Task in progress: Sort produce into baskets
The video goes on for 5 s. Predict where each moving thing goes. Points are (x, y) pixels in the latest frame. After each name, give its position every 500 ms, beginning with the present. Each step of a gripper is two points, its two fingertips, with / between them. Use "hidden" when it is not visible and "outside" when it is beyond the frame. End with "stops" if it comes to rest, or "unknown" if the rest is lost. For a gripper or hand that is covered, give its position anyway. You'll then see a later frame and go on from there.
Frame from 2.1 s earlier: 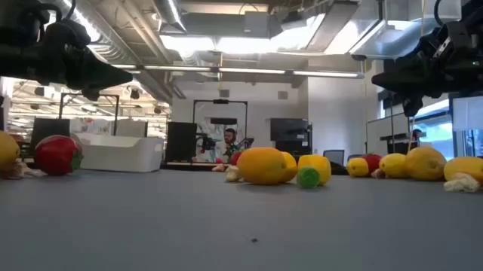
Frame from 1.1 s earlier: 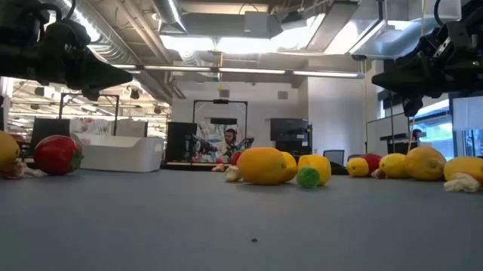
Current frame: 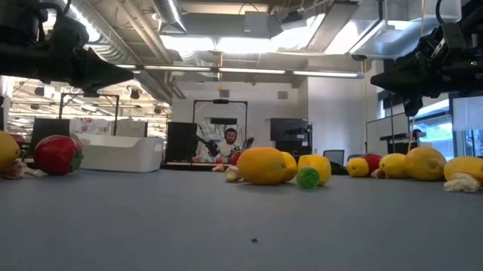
robot's left gripper: (134, 75)/(134, 75) (133, 46)/(133, 46) (157, 47)/(157, 46) (183, 42)/(183, 41) (182, 50)/(185, 41) (189, 45)/(193, 29) (171, 66)/(175, 54) (139, 91)/(148, 76) (124, 97)/(138, 81) (73, 120)/(94, 121) (58, 126)/(84, 139)
robot's right gripper: (371, 84)/(371, 84) (370, 63)/(370, 63) (364, 54)/(364, 54) (359, 57)/(359, 57) (360, 52)/(360, 52) (359, 56)/(359, 56) (359, 62)/(359, 62) (359, 64)/(359, 64) (358, 69)/(358, 69) stops

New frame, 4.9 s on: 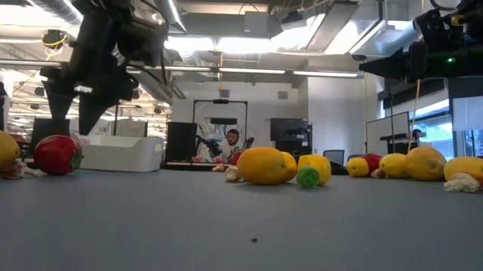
red tomato: (58, 155) (58, 155) (60, 156) (92, 133) (127, 100) (134, 110) (139, 126) (139, 135) (136, 141) (132, 152) (131, 152)
robot's left gripper: (57, 125)/(82, 135) (50, 142)/(77, 157) (54, 156)/(74, 168) (92, 136)/(108, 141) (122, 105)/(142, 105) (128, 114)/(147, 116) (134, 128)/(151, 132) (134, 135)/(151, 140) (133, 134)/(153, 139) (140, 124)/(160, 128) (188, 103)/(206, 95)

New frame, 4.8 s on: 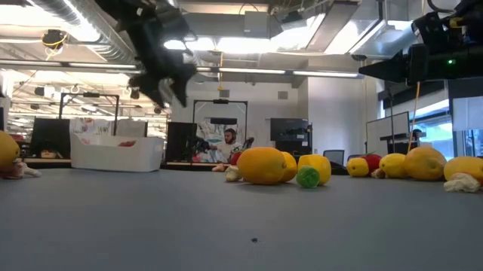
red tomato: (241, 161) (241, 161) (241, 161) (241, 161) (241, 161) (241, 161) (241, 161) (241, 161) (241, 161) (241, 161) (235, 141)
robot's left gripper: (168, 108)/(187, 106) (203, 97)/(218, 87) (215, 116)/(226, 109) (245, 129)/(256, 118) (243, 120)/(260, 109) (234, 112)/(251, 103) (235, 123)/(253, 117) (238, 143)/(255, 141) (237, 159)/(254, 157) (238, 159)/(252, 158) (231, 142)/(245, 140)

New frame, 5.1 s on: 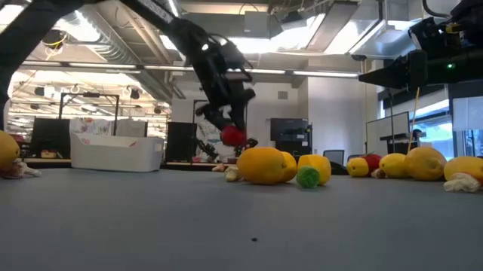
red tomato: (233, 136) (209, 105) (174, 98) (157, 99) (131, 120) (118, 134) (109, 144) (108, 148) stops
robot's left gripper: (228, 133)/(242, 130) (202, 103)/(217, 100) (168, 96)/(182, 97) (151, 97)/(167, 100) (125, 117)/(140, 123) (113, 136)/(128, 144) (107, 138)/(123, 148) (106, 133)/(124, 144) (135, 106)/(155, 107) (161, 102)/(179, 97) (202, 100)/(217, 86)

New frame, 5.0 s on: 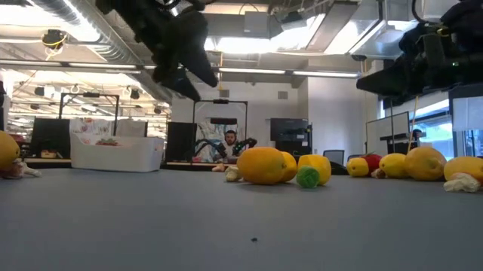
orange-yellow mango: (262, 166) (262, 166) (263, 166) (262, 162) (258, 155) (242, 125) (173, 57) (72, 8) hidden hidden hidden
robot's left gripper: (202, 100)/(217, 86) (245, 128)/(252, 127) (258, 156)/(263, 153) (260, 160)/(263, 156) (257, 158)/(262, 153) (238, 121)/(243, 109) (179, 59)/(182, 32) outside outside outside outside
robot's right gripper: (357, 85)/(356, 88) (356, 96)/(354, 102) stops

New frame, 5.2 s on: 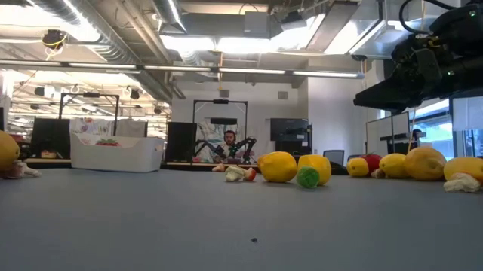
orange-yellow fruit: (1, 151) (1, 151) (1, 151) (1, 151) (1, 151) (1, 151) (1, 151) (1, 151) (1, 128) (1, 89) (0, 49)
robot's left gripper: outside outside outside outside (8, 93)/(11, 100) outside (0, 125)/outside outside outside outside outside
robot's right gripper: (356, 98)/(354, 103) (356, 98)/(354, 104) (358, 104)/(356, 109) (358, 106)/(356, 111) (358, 106)/(356, 111) (358, 106)/(356, 111) (358, 107)/(356, 112) (359, 110)/(357, 114) stops

